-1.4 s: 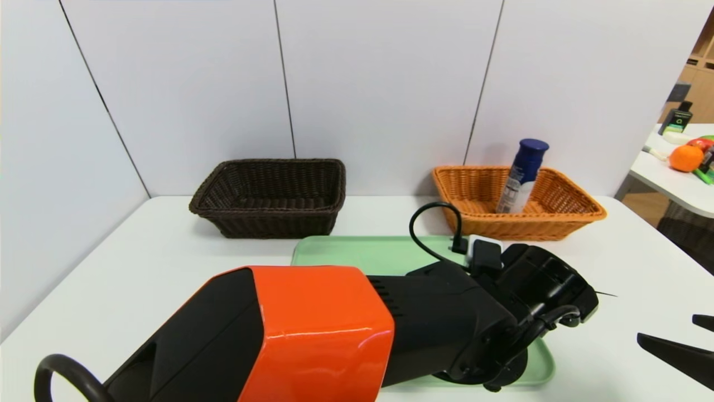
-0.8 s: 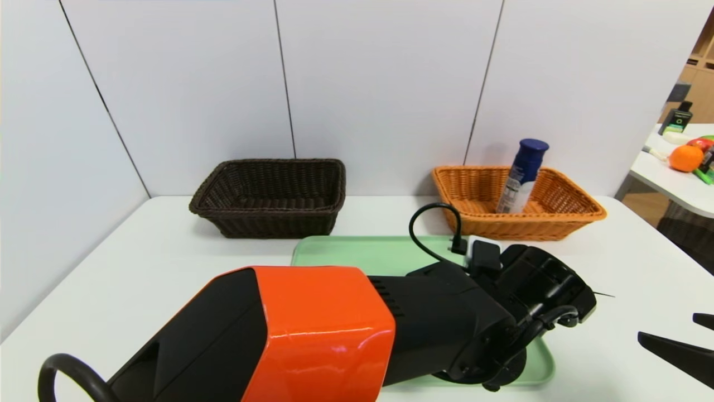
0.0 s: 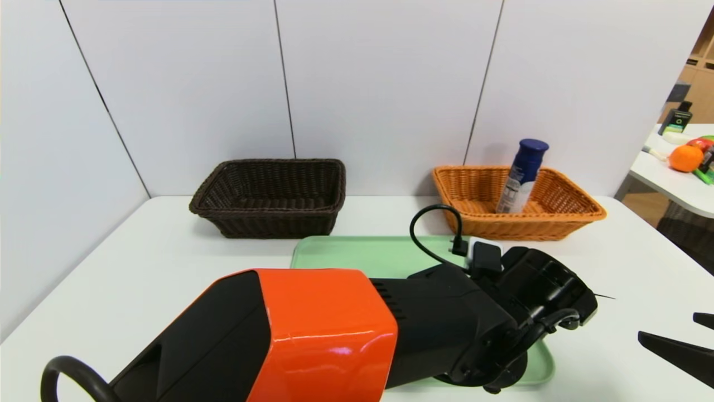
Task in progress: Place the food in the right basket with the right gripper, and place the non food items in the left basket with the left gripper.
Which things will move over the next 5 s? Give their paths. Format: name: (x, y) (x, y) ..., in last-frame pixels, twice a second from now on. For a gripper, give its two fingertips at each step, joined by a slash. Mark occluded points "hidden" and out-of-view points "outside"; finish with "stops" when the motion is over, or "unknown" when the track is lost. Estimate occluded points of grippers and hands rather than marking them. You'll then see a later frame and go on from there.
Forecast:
white pen: hidden hidden hidden hidden hidden hidden hidden (278, 182) (284, 191) (289, 204) (292, 211)
robot's left gripper: (441, 301)/(483, 314) (461, 306)/(462, 306) (456, 278)/(458, 278) (393, 209)/(394, 209) (312, 165)/(313, 165) (277, 164)/(278, 165) (271, 173)/(271, 174) (266, 182)/(266, 183) (278, 191)/(279, 192) (280, 189)/(280, 190) (278, 174)/(287, 193)

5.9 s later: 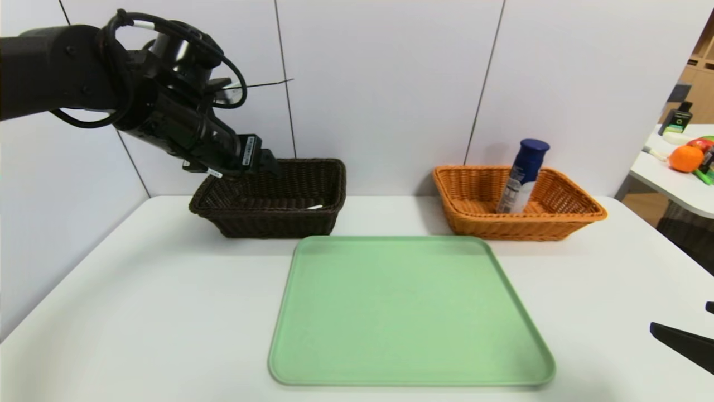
robot's left gripper: (232, 172)/(279, 172) (154, 211)/(226, 204) (31, 270)/(127, 259) outside/(13, 323) outside outside outside outside outside outside outside
robot's right gripper: (658, 321)/outside (674, 292)/outside outside outside outside outside outside outside outside outside outside

